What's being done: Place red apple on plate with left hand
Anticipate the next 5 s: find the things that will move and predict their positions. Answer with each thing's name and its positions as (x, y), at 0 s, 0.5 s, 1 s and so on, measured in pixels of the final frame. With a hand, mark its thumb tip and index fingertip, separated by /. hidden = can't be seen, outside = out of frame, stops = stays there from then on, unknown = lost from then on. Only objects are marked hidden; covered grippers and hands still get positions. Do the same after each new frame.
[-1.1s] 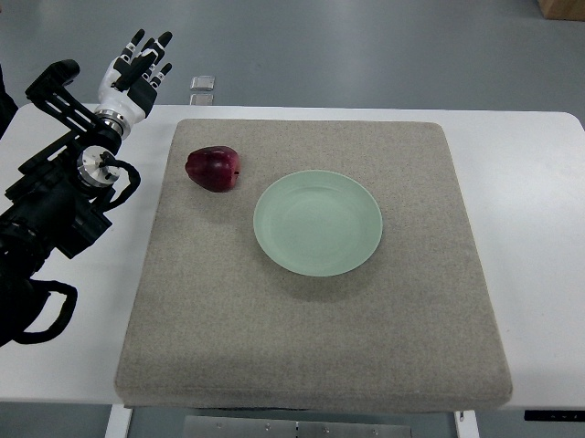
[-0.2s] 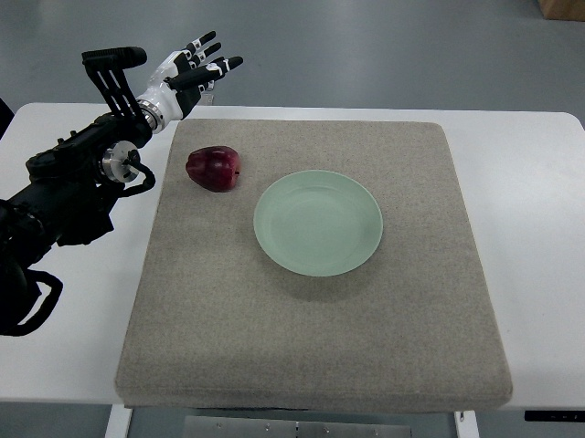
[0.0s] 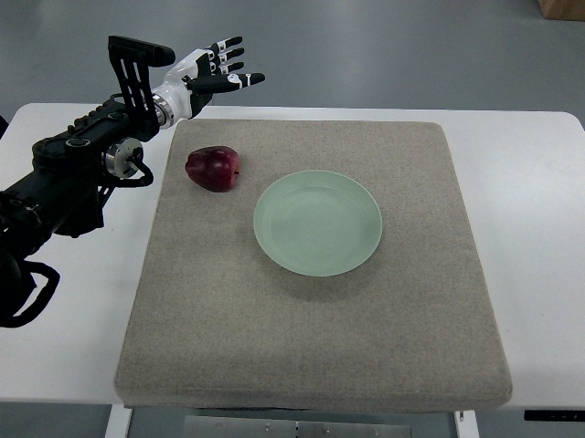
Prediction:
red apple: (213, 169) (213, 169) (213, 169) (213, 169) (213, 169) (213, 169) (213, 169) (211, 174) (230, 154) (273, 179) (309, 203)
black and white robot hand: (263, 78)/(240, 39) (250, 123)/(261, 61) (229, 174)/(265, 118) (222, 187)/(265, 137) (208, 192)/(254, 144) (200, 194)/(244, 146) (201, 195)/(242, 152) (204, 195)/(237, 160) (222, 177)/(257, 140) (262, 201)/(303, 166) (296, 225)/(341, 191)

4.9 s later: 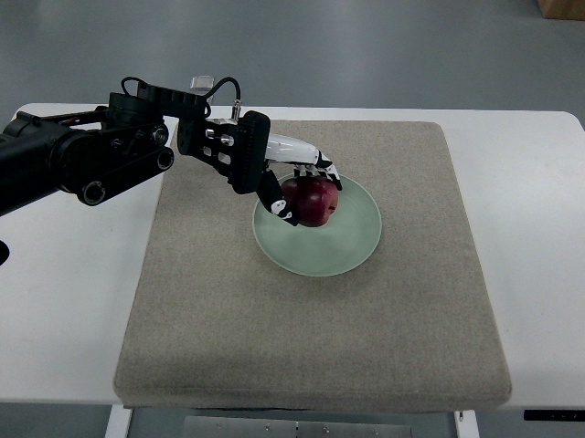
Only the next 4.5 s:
red apple: (309, 201) (310, 209) (313, 217) stops
black and white robot hand: (295, 224)/(341, 189) (298, 232)/(342, 197) (294, 236)/(343, 194) (281, 220)/(330, 175) (255, 179)/(293, 127) (224, 113)/(230, 64) (188, 27)/(145, 1) (219, 68)/(188, 45) (214, 49)/(186, 26) (184, 34)/(157, 21)

